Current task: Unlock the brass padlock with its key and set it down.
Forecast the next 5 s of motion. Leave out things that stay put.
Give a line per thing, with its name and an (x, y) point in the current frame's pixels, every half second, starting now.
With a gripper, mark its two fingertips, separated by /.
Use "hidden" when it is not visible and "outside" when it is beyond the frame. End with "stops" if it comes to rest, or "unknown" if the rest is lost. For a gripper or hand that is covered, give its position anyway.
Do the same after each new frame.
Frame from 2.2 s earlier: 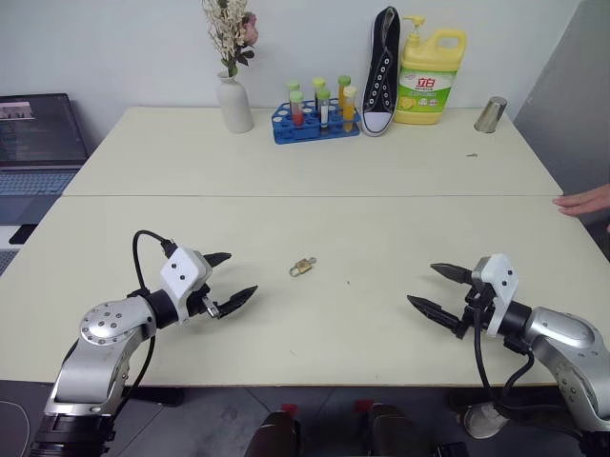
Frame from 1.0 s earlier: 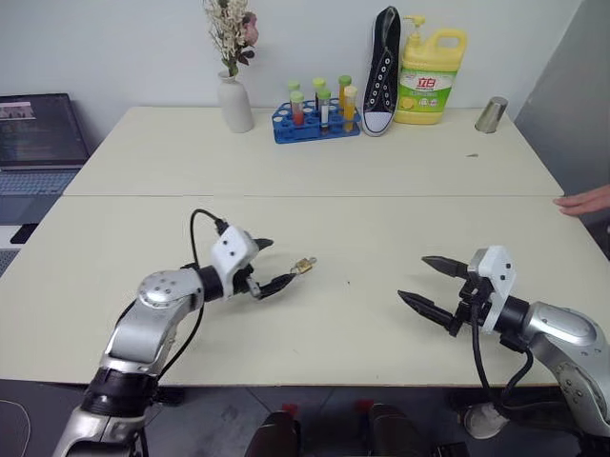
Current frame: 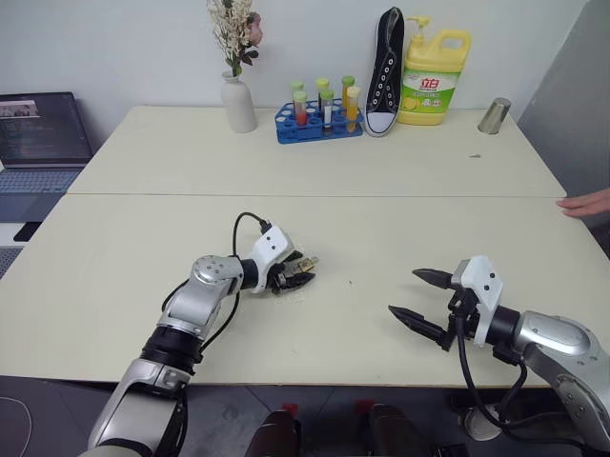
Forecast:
brass padlock: (300, 268) (310, 267) (324, 266) stops
small silver key: (313, 261) (323, 264) (339, 266) stops
left gripper: (303, 254)/(315, 274) (318, 260)/(322, 273) (335, 263)/(336, 268) (335, 270)/(338, 255) stops
right gripper: (412, 271)/(388, 307) (413, 275)/(390, 310) (408, 272)/(386, 307) (380, 257)/(362, 291) (351, 251)/(338, 279) (343, 258)/(338, 271) (342, 259)/(339, 268) (344, 255)/(338, 271) (342, 258)/(339, 268) (340, 261)/(340, 265) (341, 263)/(340, 267)

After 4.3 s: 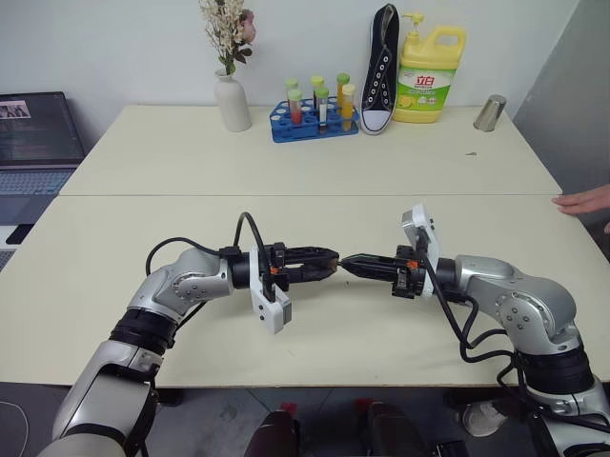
brass padlock: (325, 264) (325, 265) (324, 267) (324, 267) (324, 264) (324, 262) (324, 262) (325, 262) (331, 261) (342, 258) (338, 264)
left gripper: (337, 269)/(339, 255) (337, 270)/(339, 257) (337, 271)/(339, 258) (336, 271)/(339, 258) (336, 269)/(340, 255) (336, 267)/(340, 252) (336, 267)/(340, 251) (337, 267)/(341, 252) (338, 268)/(339, 244) (341, 268)/(333, 222) (335, 248)/(335, 251)
right gripper: (340, 260)/(339, 264) (341, 262)/(340, 266) (341, 265)/(341, 268) (341, 262)/(340, 268) (341, 254)/(337, 266) (340, 246)/(333, 264) (331, 250)/(325, 268) (327, 255)/(324, 268) (332, 257)/(330, 264) (346, 255)/(343, 263) (346, 261)/(341, 270)

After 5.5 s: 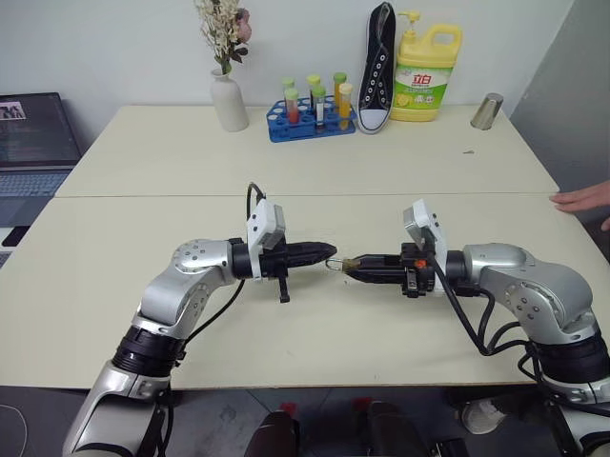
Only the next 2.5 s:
brass padlock: (341, 265) (341, 265) (346, 261) (347, 261) (348, 275) (345, 287)
left gripper: (336, 248)/(336, 251) (339, 267)/(339, 269) (340, 262)/(340, 265) (342, 255)/(342, 258) (318, 261)/(315, 293) (303, 263)/(298, 315)
right gripper: (349, 262)/(344, 271) (349, 261)/(345, 270) (351, 259)/(347, 268) (351, 261)/(347, 270) (352, 275)/(348, 284) (350, 288)/(346, 296)

